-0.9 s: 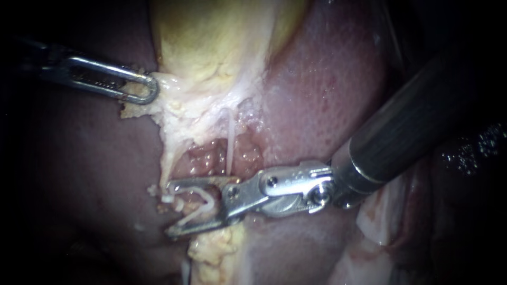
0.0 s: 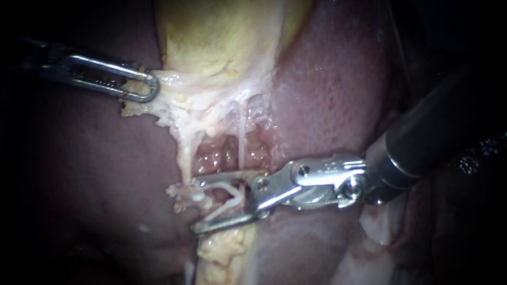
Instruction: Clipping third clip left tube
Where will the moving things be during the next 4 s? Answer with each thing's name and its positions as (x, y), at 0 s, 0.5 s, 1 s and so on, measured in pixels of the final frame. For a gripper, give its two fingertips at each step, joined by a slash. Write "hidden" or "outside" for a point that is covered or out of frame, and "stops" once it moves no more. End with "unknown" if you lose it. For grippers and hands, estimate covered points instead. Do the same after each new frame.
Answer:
white surgical clip: (222, 201) (250, 188) (243, 179) (235, 167) (224, 160) (207, 161) (190, 162) (182, 157) (183, 157)
thick pale tissue tube: (188, 170) (200, 168) (200, 168) (201, 167) (200, 167) (198, 167) (197, 166) (195, 162) (196, 162)
right gripper: (193, 182)/(193, 230) (220, 170)/(223, 219) (215, 162)/(216, 208) (208, 152)/(207, 194) (200, 145)/(194, 186) (182, 146)/(178, 186) (164, 148)/(161, 187) (156, 142)/(150, 181) (154, 142)/(149, 178)

